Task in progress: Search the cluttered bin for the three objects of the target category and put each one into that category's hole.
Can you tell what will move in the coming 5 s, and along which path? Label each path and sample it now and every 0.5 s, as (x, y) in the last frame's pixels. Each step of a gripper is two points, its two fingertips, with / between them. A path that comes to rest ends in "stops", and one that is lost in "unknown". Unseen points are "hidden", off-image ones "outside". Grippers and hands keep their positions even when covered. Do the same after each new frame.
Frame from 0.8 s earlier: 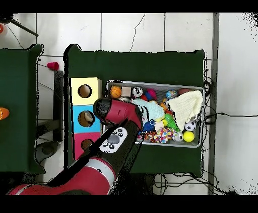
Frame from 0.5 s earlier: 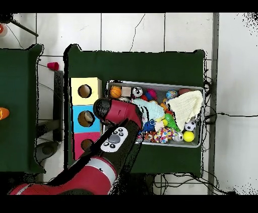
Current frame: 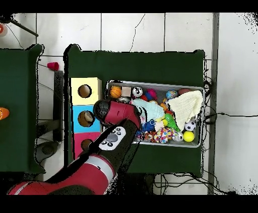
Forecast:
gripper: (126, 122)/(128, 129) (126, 124)/(128, 131) (127, 125)/(129, 132) (131, 127)/(131, 127) (131, 128)/(131, 128) (129, 129)/(129, 129) (121, 137)/(121, 137) (118, 135)/(118, 135) (122, 127)/(123, 135) (128, 121)/(129, 128) (131, 125)/(132, 133)

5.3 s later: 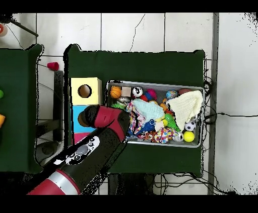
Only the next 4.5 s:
gripper: (131, 127)/(132, 134) (131, 129)/(133, 136) (133, 129)/(134, 136) (132, 128)/(133, 136) (130, 128)/(131, 135) (129, 127)/(130, 135) (129, 128)/(130, 135) (130, 129)/(131, 137) (127, 126)/(129, 134) (126, 124)/(128, 132)

